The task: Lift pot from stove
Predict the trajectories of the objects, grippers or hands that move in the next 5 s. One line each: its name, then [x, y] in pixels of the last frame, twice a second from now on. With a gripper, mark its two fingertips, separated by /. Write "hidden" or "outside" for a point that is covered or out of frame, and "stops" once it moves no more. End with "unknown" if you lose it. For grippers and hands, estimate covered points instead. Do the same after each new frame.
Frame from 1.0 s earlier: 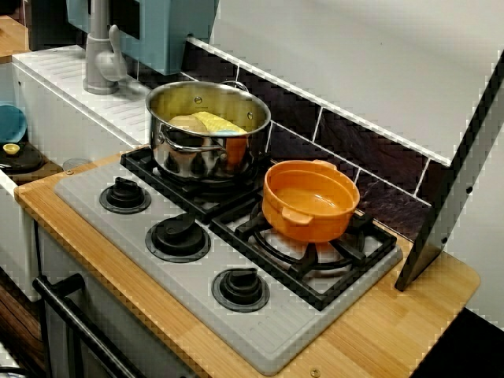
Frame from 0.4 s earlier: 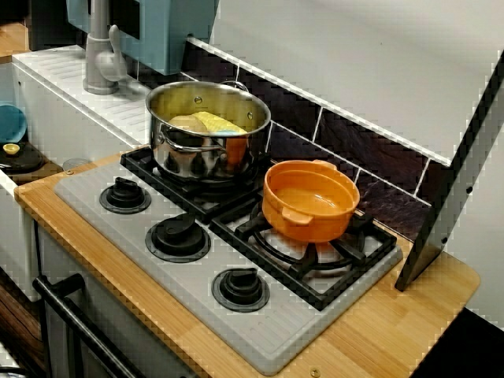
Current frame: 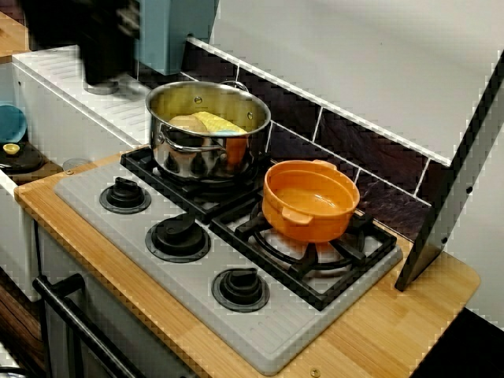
black robot gripper: [49, 46]/[96, 82] [137, 66]/[184, 102] [226, 86]/[273, 122] [281, 102]/[327, 136] [314, 114]/[358, 146] [314, 116]/[358, 149] [313, 117]/[357, 151] [310, 163]/[352, 200] [325, 189]/[365, 227] [336, 199]/[371, 233] [331, 204]/[357, 230]

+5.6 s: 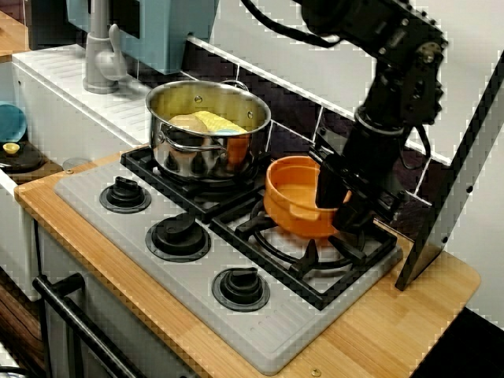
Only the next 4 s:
orange pot: [312, 197] [298, 186] [297, 169] [300, 143] [301, 120] [300, 93] [301, 76] [302, 58] [303, 47]
black robot gripper: [324, 209]/[341, 228] [319, 204]/[330, 215] [320, 182]/[331, 193] [326, 151]/[337, 162] [328, 124]/[339, 135] [326, 92]/[340, 103] [328, 71]/[342, 82] [330, 50]/[344, 61] [332, 37]/[346, 48]

